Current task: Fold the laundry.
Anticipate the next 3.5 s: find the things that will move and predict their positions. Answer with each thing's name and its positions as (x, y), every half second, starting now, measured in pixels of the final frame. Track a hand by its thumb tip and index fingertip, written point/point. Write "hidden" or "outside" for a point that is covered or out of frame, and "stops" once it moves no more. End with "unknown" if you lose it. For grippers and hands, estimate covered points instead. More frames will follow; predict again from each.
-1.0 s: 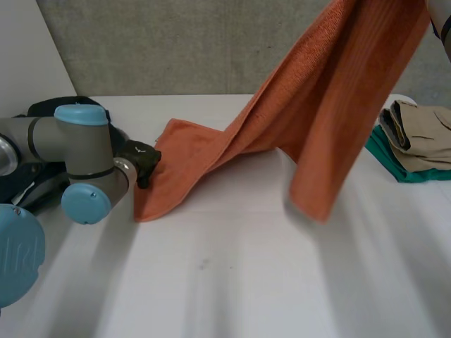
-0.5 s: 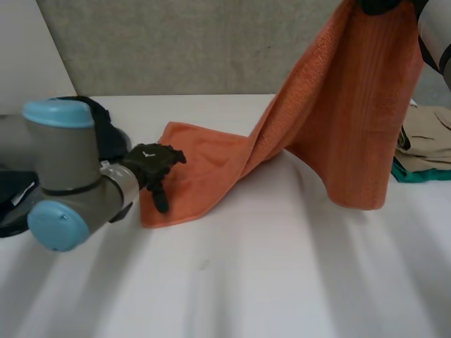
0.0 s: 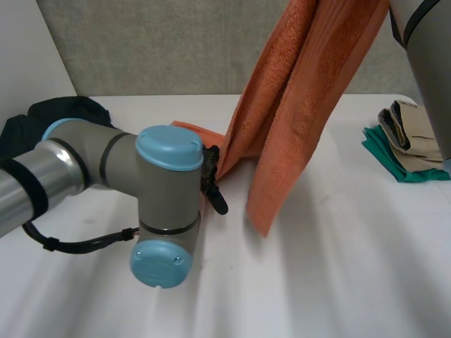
orange towel: (278, 113) (320, 117) (275, 126) (260, 93) (243, 135) (236, 152) (246, 186) (260, 195)
left black robot hand: (223, 212)/(215, 162) (160, 174)/(155, 155) (95, 89)/(101, 71) (112, 35)/(113, 24) (116, 133)/(119, 120) (110, 173)/(115, 159) (100, 227)/(113, 215) (114, 180)/(127, 164)
right black robot hand: outside outside (426, 53)/(426, 36) (406, 24)/(412, 13) (378, 127)/(377, 114) (371, 173)/(367, 158) (405, 216)/(393, 206) (398, 183)/(389, 170)

